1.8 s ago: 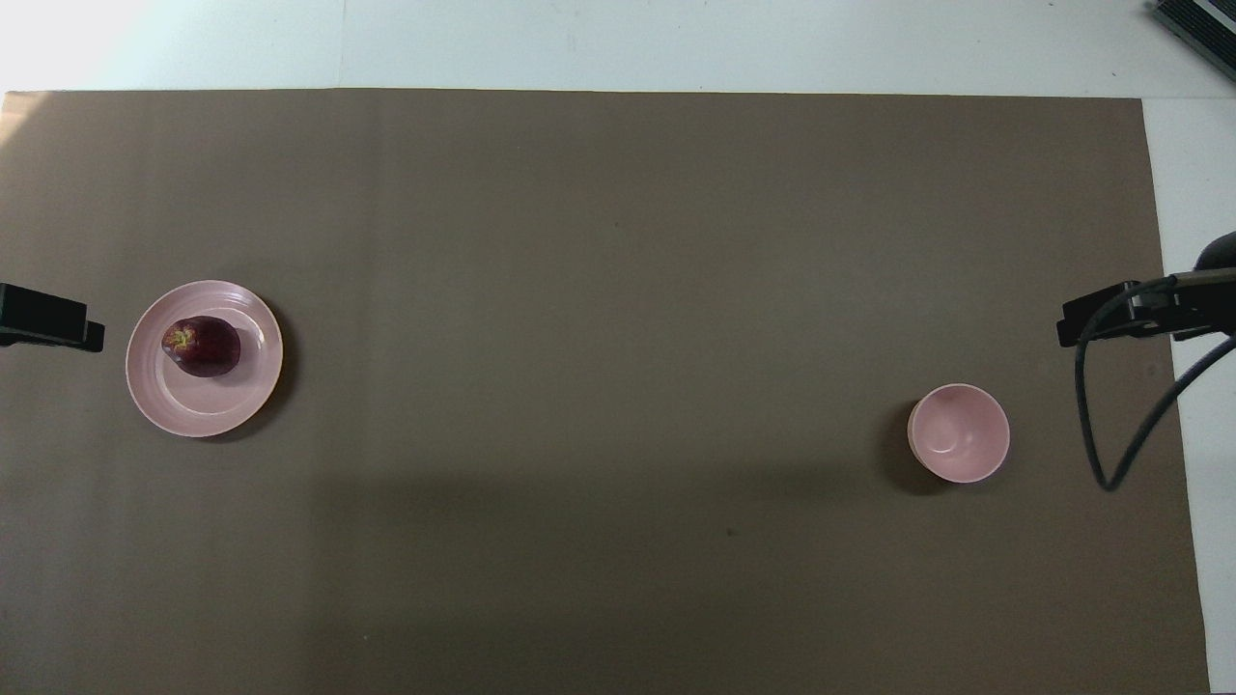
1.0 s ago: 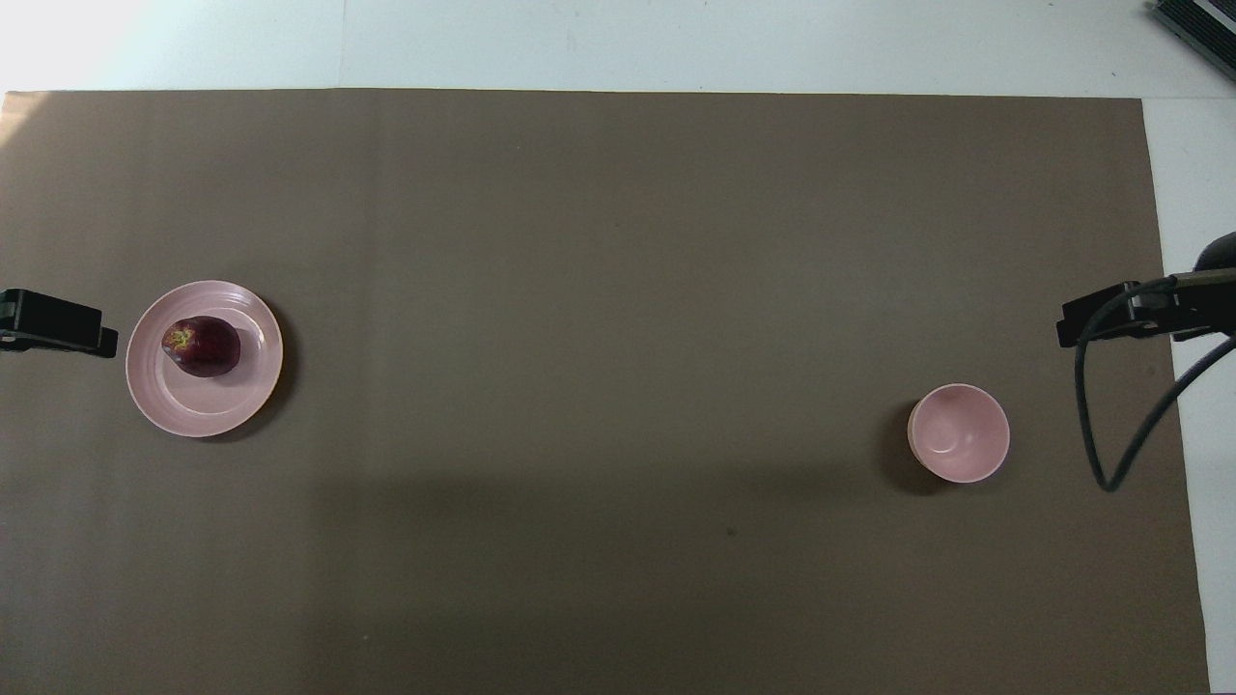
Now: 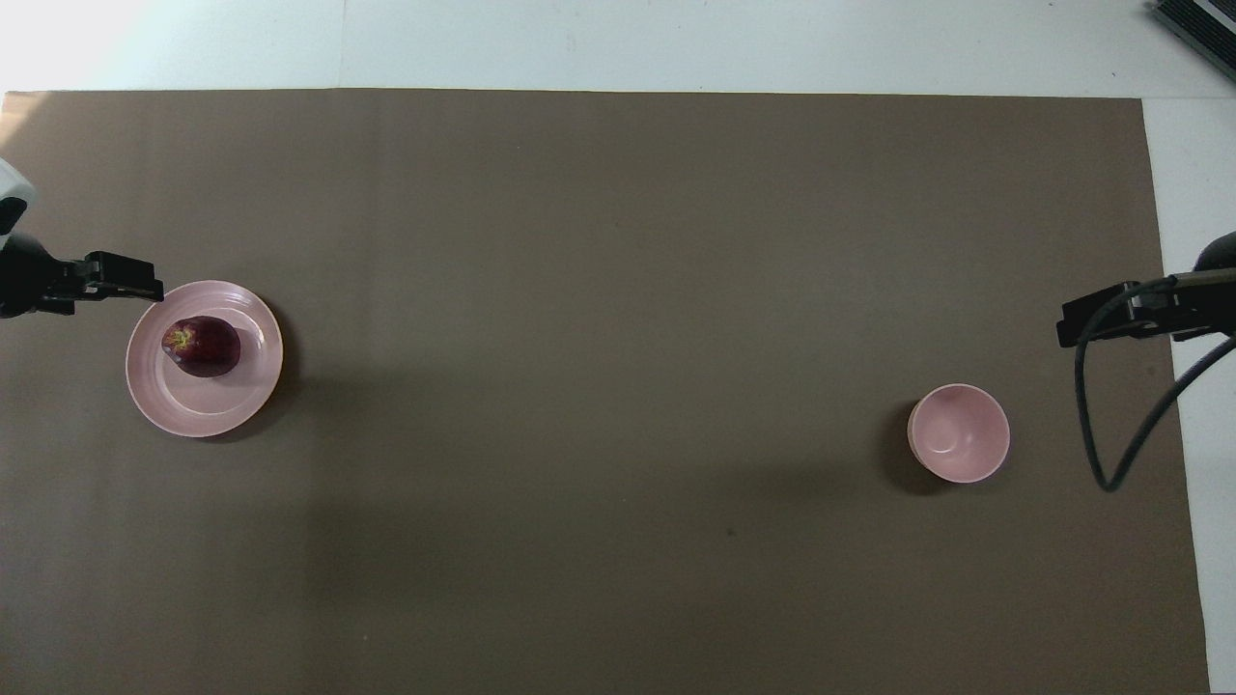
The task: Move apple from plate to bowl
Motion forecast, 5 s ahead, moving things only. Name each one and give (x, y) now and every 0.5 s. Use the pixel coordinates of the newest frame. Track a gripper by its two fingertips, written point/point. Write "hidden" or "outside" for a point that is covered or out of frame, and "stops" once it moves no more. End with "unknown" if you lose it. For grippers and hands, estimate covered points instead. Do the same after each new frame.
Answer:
dark red apple: (201, 346) (201, 346) (202, 346) (210, 347) (214, 339) (219, 303) (230, 263) (249, 252) (324, 266) (418, 307) (482, 344)
robot's left gripper: (153, 290)/(67, 303) (210, 289)/(138, 307) (229, 312)/(160, 328) (241, 335)/(173, 350) (234, 343)/(184, 354) (234, 285)/(192, 304) (240, 242)/(213, 272) (255, 234)/(236, 269) (294, 234)/(297, 279) (475, 290)/(465, 329) (499, 332)/(485, 368)
robot's right gripper: (1174, 328)/(1067, 334) (1174, 328)/(1067, 334) (1174, 328)/(1067, 334) (1162, 337)/(1058, 342) (1126, 332)/(1026, 340) (994, 357)/(912, 363) (869, 354)/(804, 344) (741, 370)/(677, 331) (658, 398)/(607, 327) (588, 398)/(565, 304) (546, 383)/(555, 287)

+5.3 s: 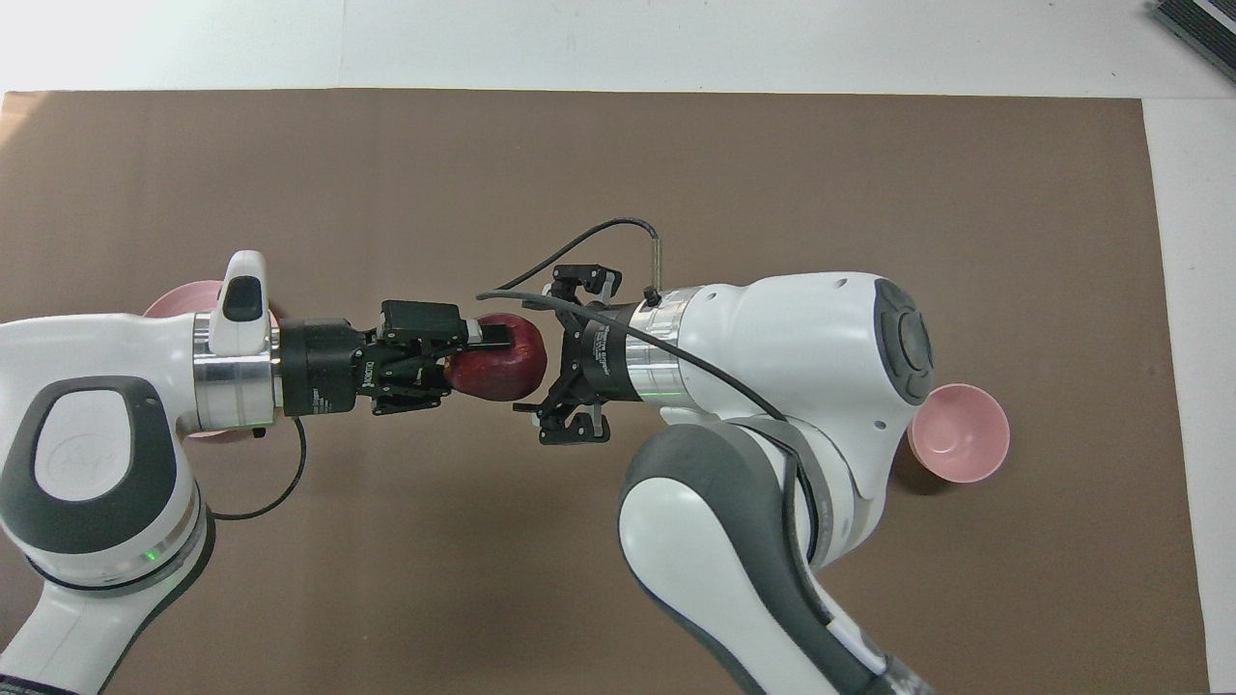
dark red apple: (496, 357) (500, 361) (508, 363) (552, 364) (679, 348) (854, 334) (992, 357) (1011, 392) (969, 425) (949, 432) (942, 430)
robot's left gripper: (505, 335)/(490, 371) (515, 340)/(499, 375) (513, 339)/(497, 374) (464, 345)/(419, 394) (305, 352)/(220, 384) (192, 356)/(91, 368) (74, 344)/outside (54, 394)/outside (33, 346)/outside (61, 328)/outside (66, 348)/outside
robot's right gripper: (521, 405)/(529, 312) (504, 406)/(509, 312) (499, 400)/(501, 325) (552, 400)/(537, 327) (692, 366)/(650, 304) (886, 335)/(828, 300) (1024, 347)/(949, 334) (1053, 380)/(986, 370) (988, 422)/(931, 413) (976, 431)/(917, 421) (1016, 421)/(941, 408)

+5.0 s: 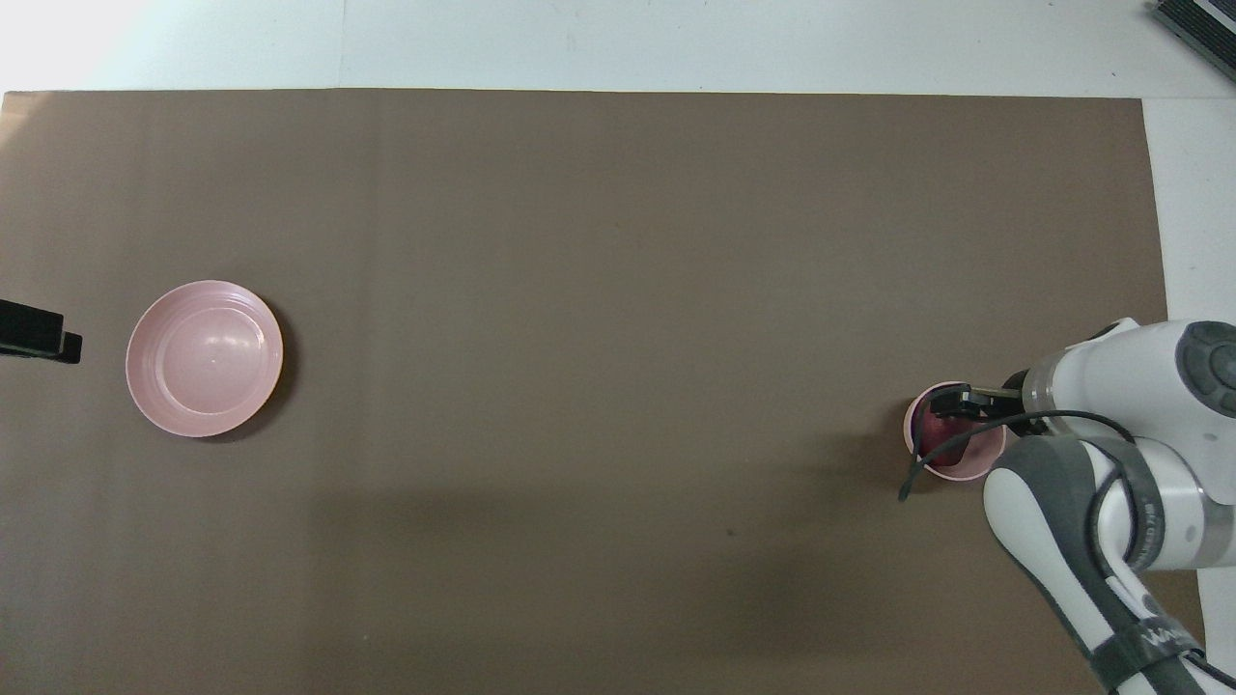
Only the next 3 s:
robot's right gripper: (1016, 421)/(941, 408) (1098, 370)/(1007, 360) (1197, 345)/(1089, 331) (1191, 322)/(1082, 308) stops

